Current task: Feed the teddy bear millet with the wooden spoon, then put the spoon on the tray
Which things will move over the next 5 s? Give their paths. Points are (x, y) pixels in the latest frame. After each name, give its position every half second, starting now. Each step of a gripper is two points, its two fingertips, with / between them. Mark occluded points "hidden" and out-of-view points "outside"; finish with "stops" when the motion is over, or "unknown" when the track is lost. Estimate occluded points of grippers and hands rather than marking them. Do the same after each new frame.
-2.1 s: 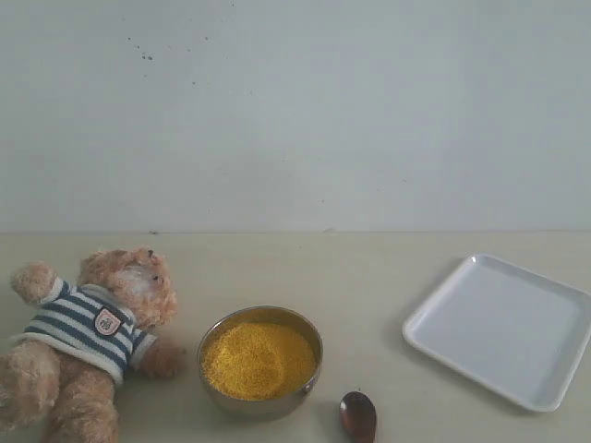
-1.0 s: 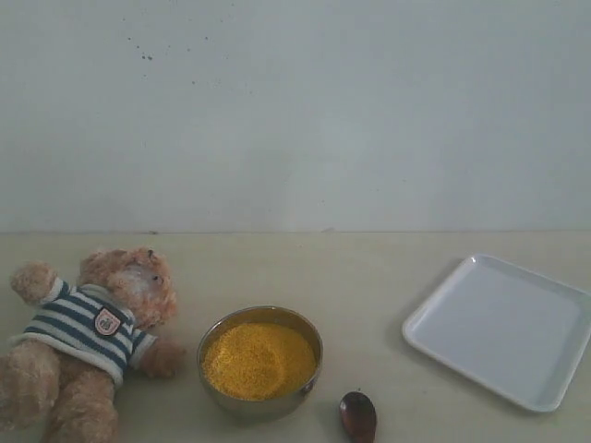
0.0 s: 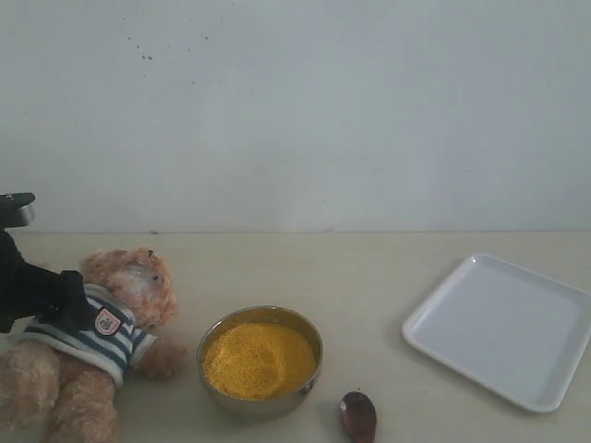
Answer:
teddy bear in striped shirt: (86, 341) (85, 341) (71, 330) (69, 359) (82, 390) stops
left gripper: (90, 326)/(72, 292) (116, 343)/(96, 309) (81, 331)/(63, 297) outside outside outside (27, 441)/(7, 422) stops

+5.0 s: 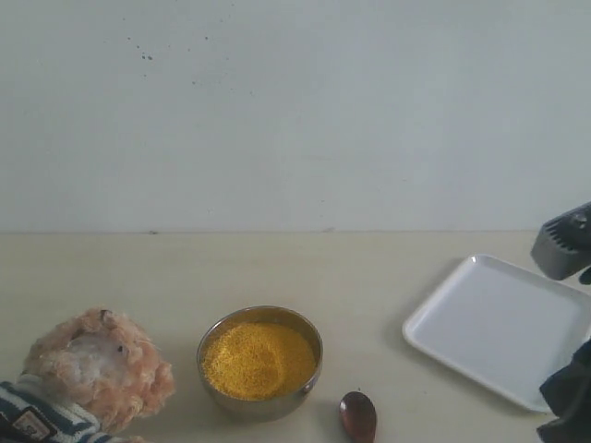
dark wooden spoon: (359, 423) (359, 423) (359, 423) (359, 423) (359, 423) (359, 423) (359, 423) (359, 423) hidden (428, 336) (332, 275)
right gripper: outside outside outside outside outside outside outside outside outside (471, 382)/(481, 373) (366, 289)/(369, 276)

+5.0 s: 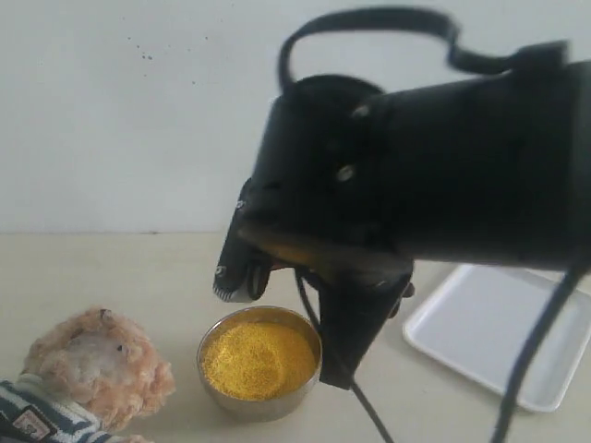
dark wooden spoon: (332, 275) hidden hidden hidden hidden (307, 355) (311, 359) (306, 358) (300, 356) (292, 357) (301, 345)
right gripper: (366, 289)/(369, 276) (314, 295)/(314, 282) (312, 323)/(312, 310) (312, 345)/(312, 332) (315, 357)/(317, 345) (329, 366)/(332, 353) (340, 375)/(344, 363) (338, 379)/(344, 366) (336, 382)/(343, 369) (331, 387)/(338, 375) (340, 378)/(348, 365)

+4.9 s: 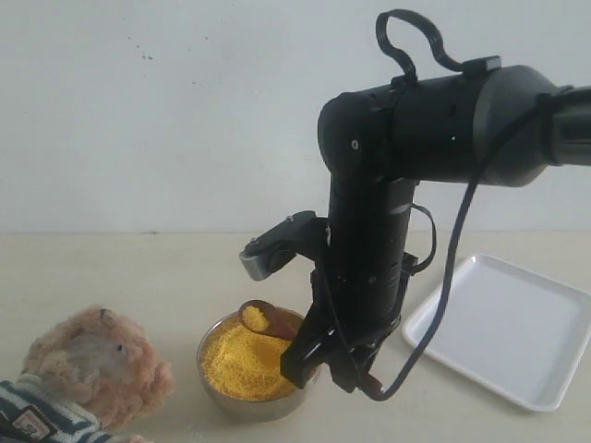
dark wooden spoon: (304, 345) (290, 342) (307, 338) (305, 343) (248, 372) (192, 360) (166, 365) (155, 371) (154, 349) (162, 339) hidden
right gripper: (343, 377)/(350, 365) (331, 379)/(339, 366) (346, 373)/(355, 360) (346, 377)/(355, 364) (296, 405)/(303, 391) (247, 392)/(254, 377) (225, 396)/(232, 380) (212, 397)/(218, 381) (207, 368)/(211, 352) (211, 350)/(213, 335) (198, 343)/(200, 328)

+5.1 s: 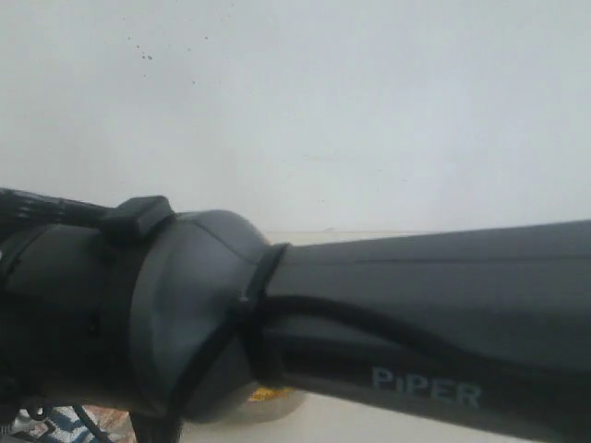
dark wooden spoon: hidden hidden hidden (157, 330) (171, 327) hidden hidden hidden hidden hidden hidden
right gripper: (196, 341)/(198, 327) (188, 338)/(188, 323) (183, 336)/(183, 321) (181, 334)/(180, 320) (199, 330)/(198, 316) (212, 320)/(210, 306) (243, 314)/(241, 299) (280, 307)/(278, 294) (316, 301)/(314, 288) (316, 326)/(314, 313) (314, 351)/(314, 338)

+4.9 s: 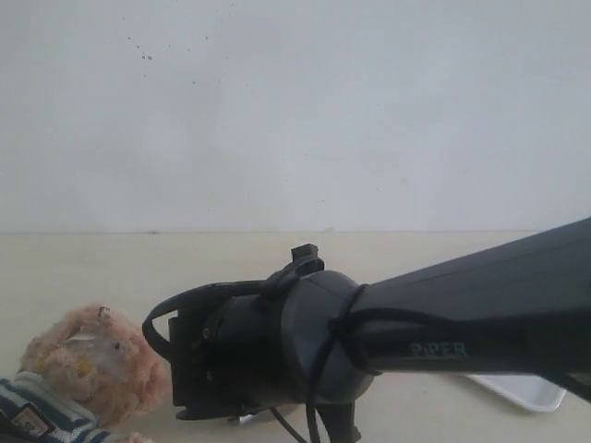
dark wooden spoon: hidden hidden (305, 351) (305, 347) (293, 350) (286, 346) (285, 338) (248, 355) (179, 377) (131, 364) (143, 361)
right gripper: (312, 349)/(311, 336) (321, 360)/(324, 347) (334, 363)/(338, 350) (340, 363)/(345, 350) (331, 377)/(337, 364) (325, 381)/(333, 368) (326, 376)/(334, 363) (298, 390)/(306, 376) (237, 407)/(244, 392) (188, 387)/(193, 373) (198, 377)/(200, 363)

